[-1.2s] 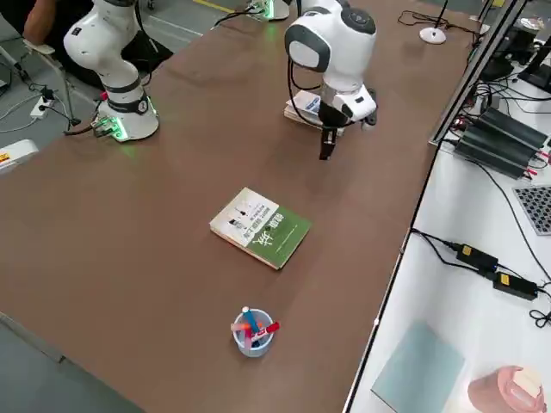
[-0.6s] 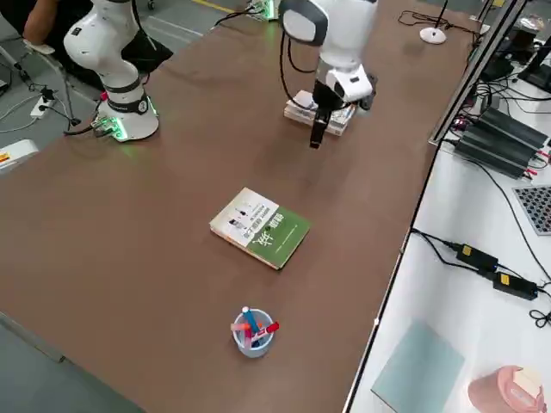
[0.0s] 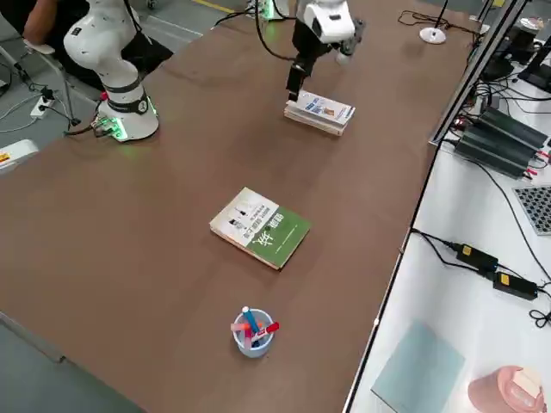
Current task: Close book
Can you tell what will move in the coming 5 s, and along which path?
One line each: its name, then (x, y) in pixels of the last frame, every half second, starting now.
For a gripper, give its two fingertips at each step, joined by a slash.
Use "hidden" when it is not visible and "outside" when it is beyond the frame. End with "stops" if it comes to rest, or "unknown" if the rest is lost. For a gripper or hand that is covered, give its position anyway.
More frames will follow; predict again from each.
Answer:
gripper: (292, 100)/(295, 96) (289, 81)/(298, 69) (287, 63)/(300, 43) (292, 64)/(305, 44) (295, 64)/(308, 45) stops

